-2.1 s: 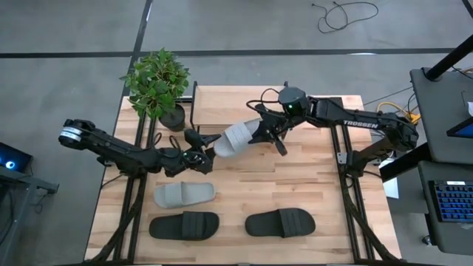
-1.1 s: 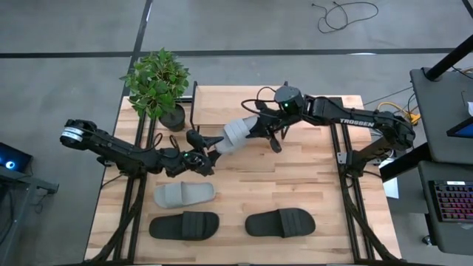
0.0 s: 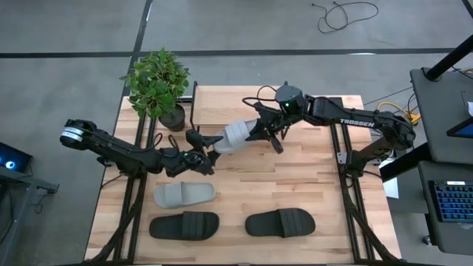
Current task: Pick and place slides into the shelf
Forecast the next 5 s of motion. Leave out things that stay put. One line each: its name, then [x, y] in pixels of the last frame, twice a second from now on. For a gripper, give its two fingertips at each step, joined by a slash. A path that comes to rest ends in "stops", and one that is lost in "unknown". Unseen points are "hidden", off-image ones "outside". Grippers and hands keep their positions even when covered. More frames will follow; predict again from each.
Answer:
light gray slide sandal: [240, 134] [240, 132] [237, 124] [224, 108] [217, 104] [212, 102] [209, 102] [207, 103] stops
robot's left gripper: [223, 137]/[227, 147] [225, 141]/[226, 144] [222, 135]/[222, 135] [211, 124]/[211, 125] [213, 125]/[214, 125] [209, 119]/[209, 120] [210, 121]/[210, 122] [207, 121]/[207, 121] [205, 120]/[205, 120] [202, 118]/[206, 122] [207, 122]/[210, 127]
robot's right gripper: [245, 139]/[245, 139] [245, 139]/[245, 139] [243, 132]/[242, 131] [244, 113]/[244, 108] [245, 115]/[245, 110] [246, 116]/[246, 112] stops

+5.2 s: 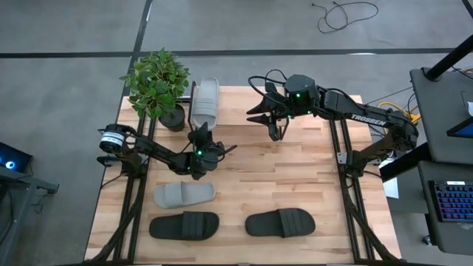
robot's left gripper: [207, 123]/[210, 128] [207, 124]/[210, 129] [206, 126]/[210, 131] [209, 132]/[214, 138] [218, 155]/[218, 156] [192, 150]/[192, 150] [185, 151]/[185, 151] stops
robot's right gripper: [247, 119]/[247, 114] [248, 120]/[247, 115] [248, 121]/[248, 116] [249, 122]/[249, 117] [246, 124]/[246, 121] [232, 117]/[233, 115] [222, 104]/[222, 104] [218, 104]/[218, 104] [217, 104]/[217, 104] [216, 105]/[216, 105] [223, 96]/[223, 96]

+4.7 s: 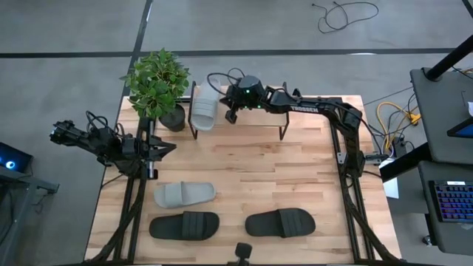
robot's right gripper: [220, 99]/[220, 99] [221, 97]/[221, 97] [220, 94]/[220, 94] [219, 93]/[219, 93] [218, 93]/[218, 93] [220, 90]/[220, 90] [220, 92]/[220, 92] [219, 91]/[219, 91] [223, 88]/[223, 88] [224, 116]/[224, 116] [245, 153]/[245, 153]

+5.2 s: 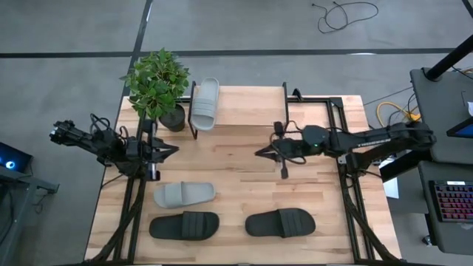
robot's left gripper: [186, 153]/[186, 153] [197, 159]/[197, 162] [207, 159]/[208, 172] [208, 159]/[207, 171] [209, 161]/[209, 171] [211, 165]/[211, 174] [211, 166]/[212, 174] [207, 168]/[209, 176] [201, 172]/[204, 178] [211, 173]/[210, 183] [207, 185]/[206, 197]
robot's right gripper: [255, 153]/[255, 153] [266, 152]/[266, 152] stops

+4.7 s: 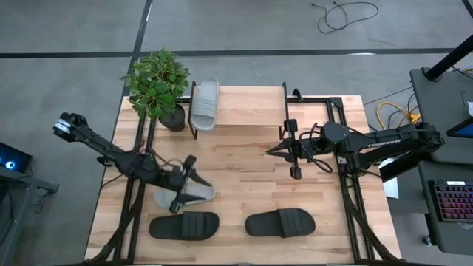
light gray slide sandal: [184, 194] [184, 194] [184, 194] [184, 194] [184, 194] [184, 194] [184, 194] [187, 194] [192, 193] [196, 190] [200, 187]
robot's left gripper: [211, 188]/[208, 200] [203, 190]/[204, 201] [190, 191]/[193, 201] [175, 198]/[180, 206] [167, 202]/[172, 210] [163, 193]/[170, 199] [165, 196]/[171, 202] [172, 194]/[177, 200] [177, 193]/[180, 200] [180, 190]/[183, 197] [184, 188]/[186, 194]

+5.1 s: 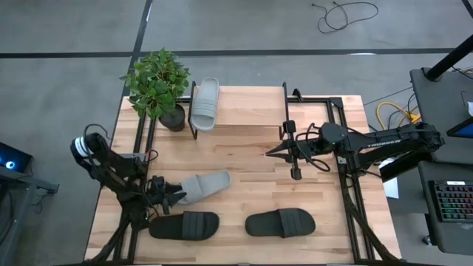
light gray slide sandal: [200, 187] [203, 184] [205, 181] [206, 178] [206, 176] [206, 170] [206, 161] [210, 156] [215, 151] [220, 148] [222, 149]
robot's left gripper: [185, 188]/[186, 194] [186, 187]/[188, 192] [189, 185]/[191, 188] [192, 185]/[192, 186] [192, 185]/[192, 185] [191, 181]/[191, 181] [189, 177]/[189, 177] [191, 173]/[191, 173] [198, 166]/[198, 166] [202, 166]/[202, 166] [204, 167]/[204, 167]
robot's right gripper: [265, 154]/[265, 154] [265, 154]/[265, 154] [265, 154]/[265, 154] [265, 154]/[265, 154] [265, 154]/[265, 154] [271, 169]/[271, 169] [271, 170]/[268, 162] [265, 160]/[263, 148] [253, 161]/[251, 149] [254, 157]/[251, 145] [252, 147]/[251, 135]

